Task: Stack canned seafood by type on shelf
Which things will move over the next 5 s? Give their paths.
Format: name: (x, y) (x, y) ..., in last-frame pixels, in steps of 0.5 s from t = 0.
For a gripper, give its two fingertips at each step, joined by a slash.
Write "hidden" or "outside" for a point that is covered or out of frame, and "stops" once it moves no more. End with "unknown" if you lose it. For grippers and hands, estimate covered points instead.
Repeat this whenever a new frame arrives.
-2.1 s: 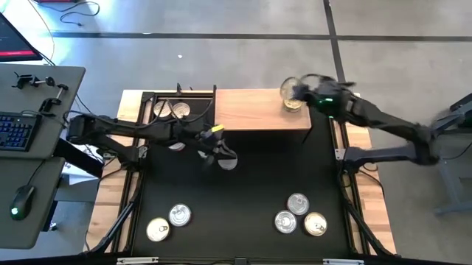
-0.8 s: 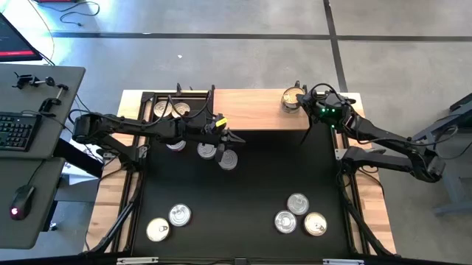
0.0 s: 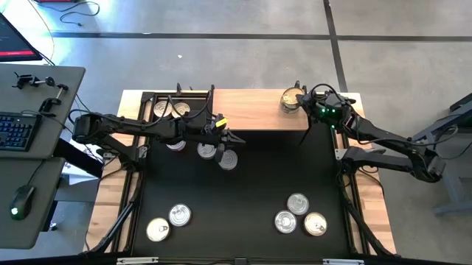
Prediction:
silver can: (207, 149) (207, 149) (207, 149) (207, 149) (207, 149) (207, 149) (207, 149) (209, 151) (213, 182) (248, 198) (257, 201)
left gripper: (246, 142)/(218, 162) (246, 142)/(218, 162) (246, 142)/(218, 162) (230, 147)/(197, 165) (204, 161)/(176, 180) (201, 144)/(185, 165) (210, 143)/(200, 167) (211, 143)/(206, 163) (215, 174)/(206, 193) (249, 189)/(239, 208) (247, 188)/(235, 213)
right gripper: (300, 91)/(294, 107) (302, 91)/(296, 107) (300, 88)/(296, 107) (299, 99)/(300, 119) (263, 127)/(275, 148) (258, 127)/(267, 146) (267, 141)/(273, 164) (271, 152)/(280, 180) (272, 157)/(285, 185) (272, 155)/(285, 185) (276, 159)/(289, 187)

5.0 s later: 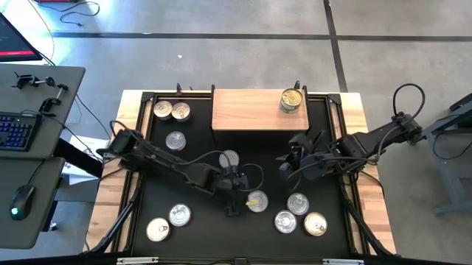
silver can: (257, 201) (256, 201) (255, 201) (253, 201) (249, 201) (246, 201) (243, 200) (242, 196) (241, 195) (240, 197) (237, 194)
left gripper: (247, 188)/(235, 213) (241, 192)/(227, 219) (246, 194)/(234, 218) (245, 196)/(233, 219) (242, 196)/(231, 220) (239, 197)/(227, 221) (233, 199)/(220, 223) (226, 198)/(211, 221) (214, 192)/(200, 215) (201, 182)/(189, 204) (199, 170)/(181, 194)
right gripper: (276, 159)/(289, 187) (271, 184)/(277, 203) (260, 190)/(264, 211) (254, 193)/(257, 211) (248, 192)/(252, 210) (245, 192)/(249, 209) (242, 191)/(246, 208) (241, 189)/(247, 202) (239, 188)/(246, 200) (236, 190)/(244, 202) (233, 189)/(241, 201)

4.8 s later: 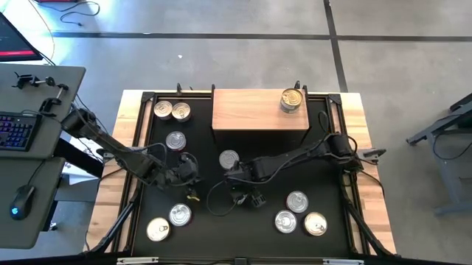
silver can: (240, 197) (233, 191) hidden (251, 112) (243, 138) (242, 138) (241, 138) (239, 137) (238, 128) (240, 100) hidden
left gripper: (201, 180)/(187, 202) (195, 157)/(170, 183) (196, 144)/(173, 170) (196, 141)/(175, 168) stops
right gripper: (236, 191)/(243, 202) (229, 185)/(237, 198) (236, 144)/(241, 159) (251, 105)/(253, 121) (245, 130)/(247, 146) (243, 130)/(246, 146) (242, 130)/(245, 146) (241, 130)/(245, 145) (241, 121)/(242, 136) (246, 95)/(241, 108) (261, 94)/(257, 108)

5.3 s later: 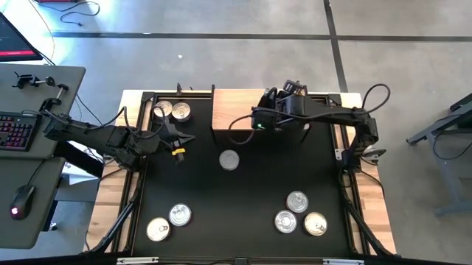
right gripper: (271, 96)/(267, 112) (268, 101)/(264, 117) (266, 102)/(263, 119) (270, 98)/(266, 115) (275, 92)/(271, 108) (271, 95)/(267, 111) (271, 93)/(266, 110) (273, 93)/(269, 111) (279, 93)/(277, 112) (285, 93)/(283, 112) (286, 91)/(284, 111)

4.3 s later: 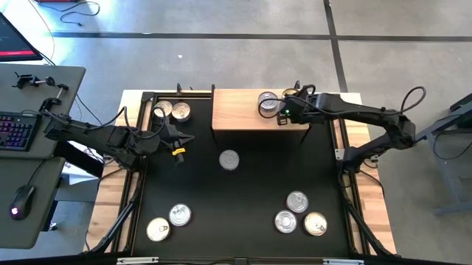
left gripper: (195, 137)/(176, 166) (195, 136)/(176, 165) (195, 135)/(177, 165) (195, 135)/(177, 165) (195, 135)/(177, 165) (195, 135)/(177, 165) (195, 137)/(176, 166) (204, 149)/(186, 174) (232, 161)/(217, 188) (232, 153)/(222, 178) (233, 170)/(225, 197)
right gripper: (285, 93)/(282, 113) (286, 92)/(284, 111) (287, 90)/(285, 110) (283, 90)/(281, 110) (276, 90)/(274, 110) (274, 90)/(271, 109) (276, 126)/(279, 149) (253, 139)/(251, 170) (240, 149)/(243, 174) (260, 155)/(264, 176) (265, 155)/(268, 177)

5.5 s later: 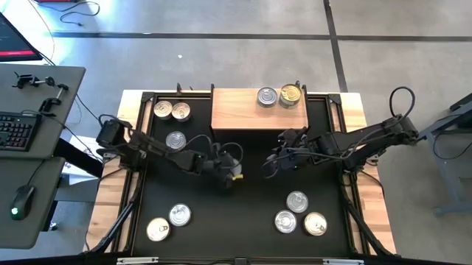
silver can: (232, 169) (235, 174) (238, 186) (237, 186) (235, 186) (235, 186) (236, 186) (235, 187) (237, 186) stops
left gripper: (236, 161)/(228, 183) (238, 166)/(229, 189) (236, 178)/(226, 202) (223, 180)/(212, 202) (224, 182)/(213, 205) (225, 183)/(214, 206) (226, 182)/(217, 206) (227, 180)/(216, 207) (227, 179)/(215, 206) (229, 177)/(217, 202) (233, 173)/(222, 197)
right gripper: (265, 155)/(268, 177) (265, 156)/(268, 178) (263, 160)/(267, 182) (253, 173)/(258, 193) (243, 177)/(249, 194) (243, 177)/(248, 193) (240, 177)/(246, 193) (234, 179)/(242, 195) (240, 177)/(248, 193) (240, 176)/(247, 192) (235, 175)/(242, 191)

